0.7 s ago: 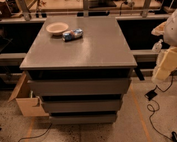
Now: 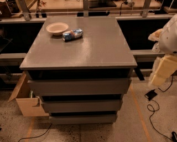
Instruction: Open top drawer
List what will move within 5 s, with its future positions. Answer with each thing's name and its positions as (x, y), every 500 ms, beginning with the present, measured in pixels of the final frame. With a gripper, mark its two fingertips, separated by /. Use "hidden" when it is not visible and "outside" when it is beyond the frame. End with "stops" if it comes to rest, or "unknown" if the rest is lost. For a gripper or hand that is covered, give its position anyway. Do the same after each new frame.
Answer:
robot gripper with yellow fingers: (152, 86)/(149, 38) (137, 99)/(135, 54) (123, 112)/(121, 70) (122, 112)/(120, 71) (119, 112)/(117, 72) (116, 110)/(115, 73) (113, 108)/(113, 73) (111, 106)/(112, 73) (108, 105)/(110, 74) (106, 103)/(109, 77) (105, 97)/(109, 82)

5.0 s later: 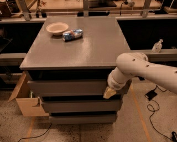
gray top drawer: (79, 85) (79, 88) (79, 91) (79, 94) (79, 97) (78, 99) (78, 102) (78, 102) stops
robot gripper with yellow fingers: (105, 97)/(109, 82) (106, 94)/(109, 84) (109, 96)/(111, 88) (113, 100)/(114, 93) (117, 105)/(118, 97) (120, 109)/(121, 101) (123, 112)/(123, 105) (123, 117)/(124, 103) (123, 121)/(126, 101) (125, 124)/(129, 97) (130, 122)/(135, 90)

